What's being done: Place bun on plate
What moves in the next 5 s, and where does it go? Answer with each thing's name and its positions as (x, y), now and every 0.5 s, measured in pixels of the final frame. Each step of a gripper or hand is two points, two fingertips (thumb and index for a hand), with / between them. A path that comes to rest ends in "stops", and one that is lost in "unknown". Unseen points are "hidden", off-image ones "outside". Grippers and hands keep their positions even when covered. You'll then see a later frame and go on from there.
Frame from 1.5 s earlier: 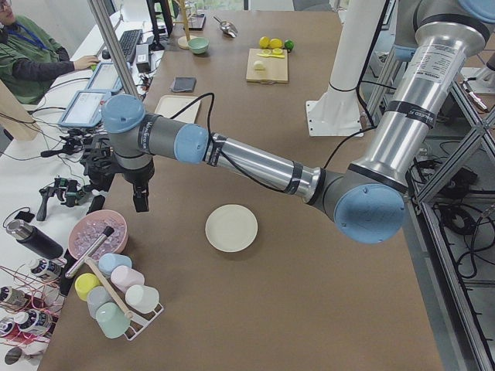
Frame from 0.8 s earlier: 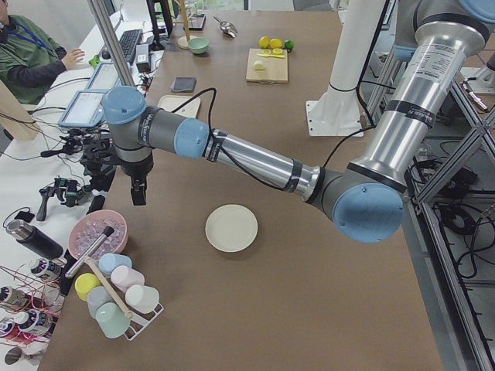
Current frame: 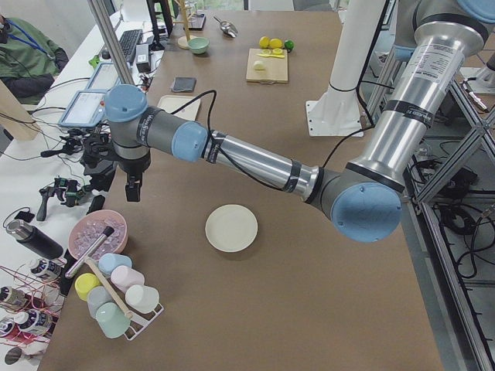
round cream plate: (231, 228) (231, 228) (231, 228) (231, 228) (231, 228) (231, 228) (231, 228) (231, 228) (231, 228) (222, 219) (216, 196)
robot's left gripper: (136, 200)/(141, 174) (137, 204)/(142, 177) (139, 208)/(144, 182) (151, 219)/(157, 194) (169, 241)/(178, 216) (187, 250)/(196, 227) (200, 248)/(210, 228) (205, 251)/(215, 233) (207, 250)/(215, 237) (211, 242)/(212, 240) (198, 220)/(199, 219)
robot's right gripper: outside outside outside outside (213, 1)/outside (213, 4)/outside stops

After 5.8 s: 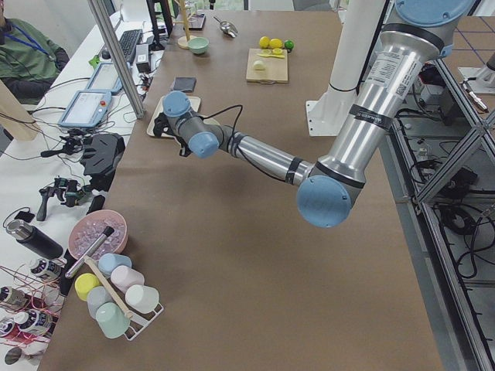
round cream plate: (203, 134) (221, 125) (238, 117) (252, 111) stops
hand on the left: outside outside outside outside outside outside (39, 43)/(44, 49) (33, 37)/(38, 43) (41, 50)/(46, 55) (51, 64)/(55, 67) (56, 71)/(60, 74)
robot's left gripper: (192, 150)/(192, 150) (217, 126)/(217, 125) (240, 122)/(240, 121) (251, 122)/(253, 118) (243, 122)/(248, 107) (209, 121)/(215, 105) (174, 139)/(183, 121) (160, 148)/(170, 130) (158, 148)/(168, 131) stops
robot's right gripper: (210, 9)/(209, 2) (210, 11)/(209, 5) (210, 12)/(209, 5) (213, 11)/(212, 5) (214, 12)/(213, 6) (220, 27)/(217, 21) (230, 46)/(227, 40) (243, 54)/(241, 48) (250, 61)/(249, 54) (253, 64)/(252, 57) (257, 66)/(256, 59)

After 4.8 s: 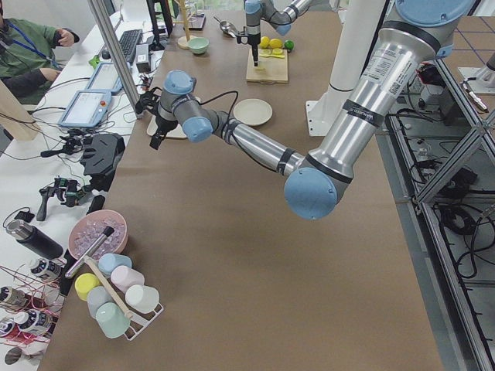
pale yellow bun: (259, 66) (254, 64) (249, 63) (241, 64) (230, 71) (239, 87) (248, 104) (250, 110) (250, 114) stops
hand on the left: (56, 71)/(60, 74) outside outside outside outside outside outside outside outside (61, 53)/(66, 59) (75, 50)/(81, 55)
robot's left gripper: (155, 149)/(166, 133) (154, 148)/(165, 132) (152, 144)/(164, 129) (151, 149)/(163, 132) (153, 155)/(163, 138) (152, 157)/(163, 140) (151, 160)/(162, 143) (146, 161)/(157, 143) (142, 163)/(152, 144) (132, 174)/(141, 154) (119, 195)/(125, 170)
robot's right gripper: (255, 65)/(254, 59) (258, 67)/(257, 61) (254, 66)/(254, 65) (236, 63)/(235, 62) (228, 71)/(228, 71) (236, 95)/(235, 94) (246, 106)/(245, 105) (252, 107)/(246, 101) (248, 103)/(242, 96) (225, 80)/(221, 74) (207, 45)/(203, 38)

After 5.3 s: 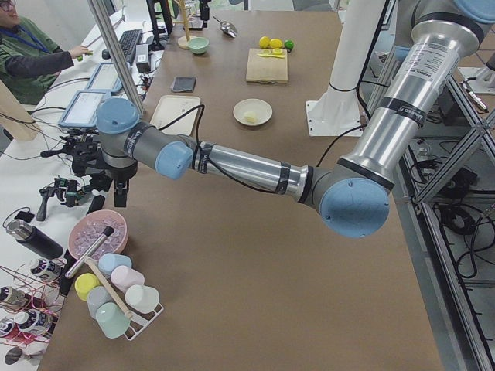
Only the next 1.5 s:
hand on the left: (85, 49)/(92, 53) (62, 46)/(69, 50) (43, 43)/(49, 47) (35, 39)/(41, 44)
robot's left gripper: (122, 205)/(124, 178) (127, 212)/(128, 186) (132, 219)/(131, 193) (133, 221)/(131, 194)
robot's right gripper: (204, 27)/(201, 20) (207, 10)/(206, 3) (211, 6)/outside (213, 4)/outside

